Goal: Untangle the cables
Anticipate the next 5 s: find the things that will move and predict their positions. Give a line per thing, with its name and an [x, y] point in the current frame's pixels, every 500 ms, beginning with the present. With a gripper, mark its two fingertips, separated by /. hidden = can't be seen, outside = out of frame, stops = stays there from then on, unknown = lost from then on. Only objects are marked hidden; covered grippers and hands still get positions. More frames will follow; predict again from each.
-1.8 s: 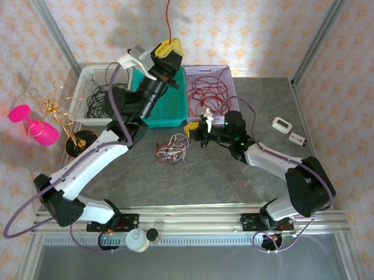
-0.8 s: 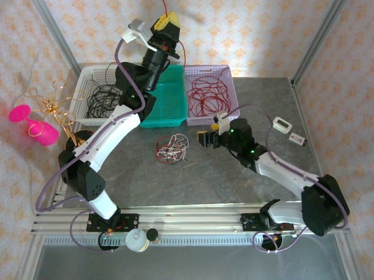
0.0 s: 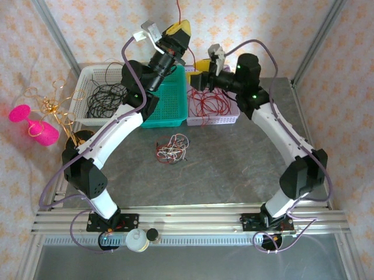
long red cable: [193, 58] [203, 50] [203, 70] [208, 73] [218, 85] [213, 91] [210, 93] stops
robot's left gripper: [185, 21]/[185, 21] [178, 51]/[190, 55] [150, 86]/[163, 89] [145, 95]/[159, 97] [145, 99]/[159, 101] [146, 99]/[160, 101] [146, 104]/[161, 105] [144, 113]/[158, 114] [146, 119]/[160, 119] [148, 141]/[160, 139] [147, 144]/[159, 142]
robot's right gripper: [186, 75]/[194, 66] [203, 43]/[203, 43] [208, 59]/[209, 59] [216, 62]/[217, 62] [236, 80]/[237, 80] [215, 84]/[215, 84] [210, 91]/[218, 90] [215, 84]/[227, 82] [222, 81]/[232, 81] [198, 126]/[207, 123] [184, 144]/[191, 140]

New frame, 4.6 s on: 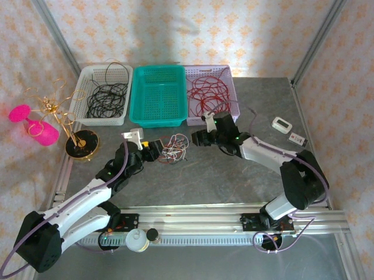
white cable: [178, 145] [181, 143] [184, 141] [188, 139] [185, 149] [185, 141] [180, 143] [179, 136] [177, 134] [175, 131] [172, 128]
black cable: [170, 154] [173, 154] [176, 154] [179, 155] [174, 156] [176, 151] [176, 158] [174, 155] [175, 160] [177, 159] [178, 159]
red and white cable bundle: [171, 151] [176, 149] [182, 146] [187, 144] [185, 155] [186, 144] [180, 150] [178, 147] [176, 155] stops
robot's left gripper: [148, 142]/[159, 141] [147, 144]/[159, 142] [155, 142]/[167, 142] [173, 131]/[183, 137] [180, 123]/[188, 129] [182, 121]/[182, 121] [183, 120]/[183, 120] [178, 110]/[178, 110] [169, 94]/[169, 94] [166, 90]/[166, 90] [166, 92]/[166, 92]
robot's right gripper: [193, 136]/[202, 133] [183, 143]/[189, 140] [185, 135]/[185, 135] [185, 125]/[185, 125] [186, 129]/[186, 129] [188, 133]/[193, 128] [181, 133]/[186, 129] [186, 136]/[192, 135] [187, 147]/[195, 146] [193, 144]/[203, 142] [197, 130]/[207, 124]

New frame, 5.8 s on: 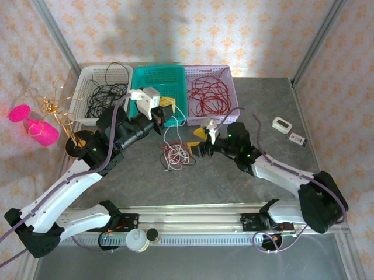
white cable: [175, 130] [176, 131] [177, 132] [179, 130] [179, 124] [178, 118] [181, 116] [178, 119] [177, 116] [174, 116] [172, 115]
robot's left gripper: [174, 100]/[174, 100] [175, 102]/[175, 102] [175, 102]/[175, 102] [176, 103]/[176, 103] [178, 110]/[178, 110] [178, 117]/[178, 117] [177, 121]/[177, 121] [167, 127]/[167, 127] [160, 128]/[160, 128] [156, 126]/[156, 126] [147, 122]/[147, 122]
robot's right gripper: [188, 144]/[194, 133] [192, 144]/[199, 132] [186, 136]/[192, 120] [182, 112]/[188, 105] [185, 95]/[197, 90] [187, 82]/[202, 78] [195, 74]/[206, 71] [222, 65]/[223, 64] [229, 63]/[230, 63] [230, 62]/[231, 62] [240, 66]/[241, 66]

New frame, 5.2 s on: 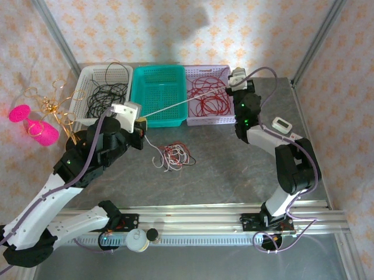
white cable: [171, 114] [174, 101] [178, 78] [172, 66] [174, 85] [168, 88] [165, 80] [166, 64] [161, 66] [157, 76] [154, 87]
robot's left gripper: [143, 119]/[143, 119] [139, 100]/[139, 100] [144, 47]/[144, 47] [147, 21]/[147, 21] [151, 50]/[151, 50] [149, 78]/[149, 78] [151, 42]/[151, 42] [149, 30]/[149, 30] [146, 27]/[146, 27] [147, 53]/[147, 53] [145, 96]/[156, 94]
robot's right gripper: [239, 69]/[240, 68] [241, 80]/[257, 78] [244, 103]/[263, 103] [249, 114]/[267, 117] [245, 117]/[261, 120] [241, 122]/[256, 124] [240, 124]/[255, 126] [241, 123]/[256, 126] [241, 123]/[257, 125] [239, 123]/[253, 125] [200, 140]/[211, 137]

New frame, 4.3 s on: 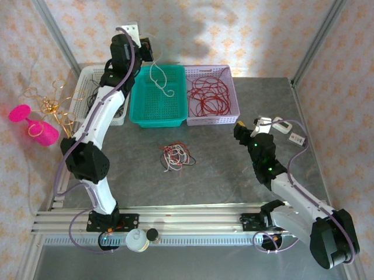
white cable: [158, 71] [155, 82] [152, 94] [150, 98] stops
robot's left gripper: [144, 39]/[144, 39] [149, 84]/[156, 83] [137, 100]/[151, 98] [141, 139]/[153, 139] [146, 149]/[158, 149] [152, 145]/[164, 145] [159, 147]/[168, 148] [164, 147]/[170, 147] [163, 147]/[169, 147] [163, 148]/[169, 148] [158, 147]/[166, 148]
robot's right gripper: [240, 122]/[255, 124] [217, 126]/[230, 125] [195, 152]/[205, 149] [186, 147]/[196, 142] [186, 148]/[196, 143] [186, 148]/[195, 143] [186, 148]/[195, 143] [195, 159]/[203, 156] [193, 163]/[200, 162] [193, 160]/[196, 160] [197, 154]/[198, 154]

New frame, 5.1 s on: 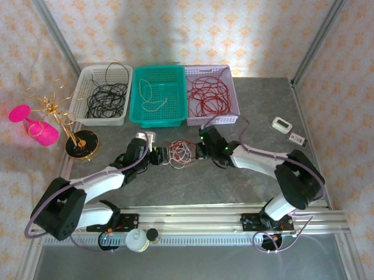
black cable: [180, 157] [184, 149] [188, 141] [191, 131] [189, 124] [189, 124] [187, 108] [181, 96] [170, 92] [169, 87] [158, 86]
red and white cable bundle: [181, 153] [186, 148] [192, 143] [197, 139] [198, 139] [197, 140] [197, 141] [198, 139] stops
robot's left gripper: [156, 148]/[165, 149] [155, 132]/[168, 136] [172, 124]/[183, 132] [167, 116]/[179, 123] [164, 120]/[177, 128] [172, 118]/[172, 118] [178, 98]/[178, 98] [166, 75]/[166, 75] [139, 59]/[139, 59] [138, 46]/[138, 46] [139, 40]/[139, 40]
robot's right gripper: [199, 148]/[199, 148] [198, 119]/[199, 118] [194, 125]/[195, 125] [197, 124]/[197, 123] [197, 123]/[197, 122] [194, 124]/[198, 118] [177, 114]/[185, 108] [180, 122]/[180, 121] [181, 124]/[182, 124] [183, 130]/[185, 131] [188, 133]/[193, 129]

